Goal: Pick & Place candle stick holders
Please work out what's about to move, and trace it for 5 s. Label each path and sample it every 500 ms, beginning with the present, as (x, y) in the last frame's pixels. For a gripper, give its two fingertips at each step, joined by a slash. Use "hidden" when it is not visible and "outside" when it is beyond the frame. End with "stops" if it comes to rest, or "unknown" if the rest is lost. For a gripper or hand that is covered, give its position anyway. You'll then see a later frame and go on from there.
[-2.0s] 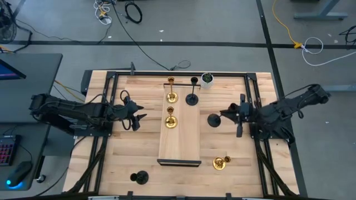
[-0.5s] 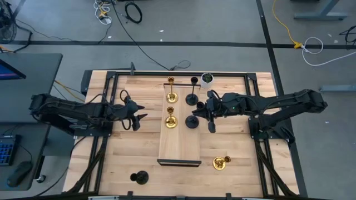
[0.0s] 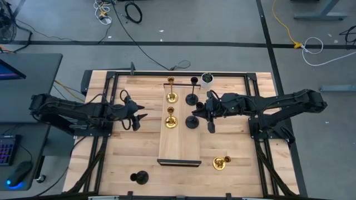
robot's right gripper: (192, 114)/(192, 114) (192, 115)/(192, 112) (193, 115)/(193, 111) (209, 125)/(209, 117) (227, 150)/(225, 145) (233, 162)/(233, 156) (229, 163)/(230, 158) (223, 163)/(223, 159) (221, 163)/(221, 159) (220, 160)/(220, 159) (219, 152)/(219, 152)

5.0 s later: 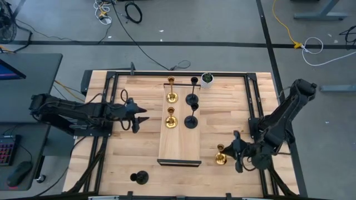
short gold candlestick holder: (221, 155) (219, 144) (204, 142) (186, 142) (173, 142) (168, 140) (166, 140) (166, 142) (167, 142) (169, 141) (171, 143)
robot's left gripper: (147, 111)/(149, 117) (149, 116)/(149, 123) (150, 120)/(148, 127) (154, 124)/(152, 131) (159, 126)/(157, 134) (170, 135)/(167, 143) (171, 141)/(171, 141) (170, 144)/(169, 144) (172, 142)/(172, 142) (174, 142)/(174, 142) (177, 143)/(177, 143)
robot's right gripper: (219, 151)/(219, 151) (219, 140)/(219, 140) (206, 138)/(206, 138) (187, 139)/(187, 139) (167, 138)/(167, 138) (164, 137)/(164, 137) (164, 137)/(164, 137) (170, 141)/(169, 137) (182, 141)/(182, 136) (188, 142)/(188, 137) (190, 141)/(190, 137)

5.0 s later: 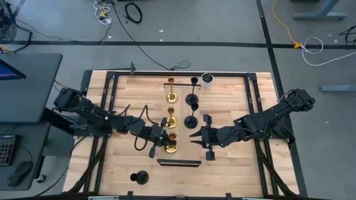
robot's left gripper: (177, 143)/(177, 143) (176, 144)/(176, 145) (177, 143)/(175, 148) (173, 142)/(171, 147) (157, 140)/(155, 145) (140, 153)/(138, 158) (134, 164)/(131, 169) (136, 170)/(133, 176) (138, 177)/(135, 182) (141, 180)/(138, 185) (145, 178)/(145, 178)

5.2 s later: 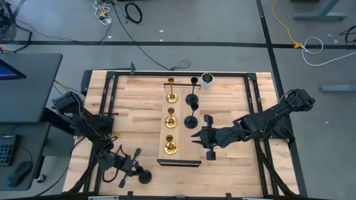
short black candlestick holder: (144, 174) (142, 169) (145, 151) (151, 127) (170, 124) (182, 125) (185, 124) (187, 124) (189, 123) (194, 131) (199, 139)
robot's left gripper: (147, 176)/(147, 176) (147, 170)/(147, 170) (145, 151)/(145, 151) (155, 124)/(155, 124) (174, 120)/(174, 120) (189, 120)/(189, 120) (190, 121)/(190, 121) (190, 122)/(189, 124) (177, 118)/(175, 122) (161, 109)/(161, 113) (159, 107)/(159, 110)
robot's right gripper: (192, 141)/(192, 137) (192, 139)/(192, 134) (191, 139)/(191, 135) (184, 137)/(184, 133) (182, 124)/(182, 119) (181, 123)/(182, 118) (179, 123)/(180, 120) (180, 122)/(180, 122) (184, 122)/(184, 122) (198, 128)/(198, 128) (201, 135)/(201, 135)

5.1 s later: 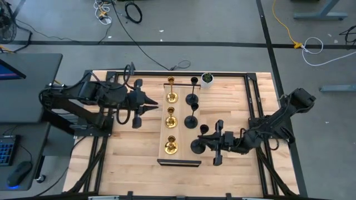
short black candlestick holder: (200, 141) (195, 145) (192, 145) stops
robot's left gripper: (159, 105)/(159, 107) (154, 103)/(154, 105) (149, 105)/(150, 107) (150, 106)/(150, 108) (149, 106)/(150, 108) (149, 107)/(149, 109) (147, 107)/(148, 109) (144, 104)/(145, 106) (142, 101)/(143, 103) (142, 100)/(143, 102) (138, 97)/(138, 99)
robot's right gripper: (199, 138)/(199, 138) (193, 144)/(193, 144) (189, 144)/(189, 144) (189, 145)/(189, 144) (191, 145)/(191, 141) (197, 143)/(198, 139) (211, 133)/(212, 130) (217, 117)/(218, 115) (213, 105)/(213, 103) (213, 105)/(213, 103) (221, 101)/(222, 98)

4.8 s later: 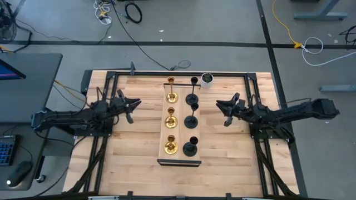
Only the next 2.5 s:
robot's left gripper: (141, 100)/(142, 102) (130, 92)/(131, 94) stops
robot's right gripper: (215, 104)/(216, 102) (238, 93)/(239, 91) (260, 86)/(260, 84) (258, 87)/(257, 85) stops

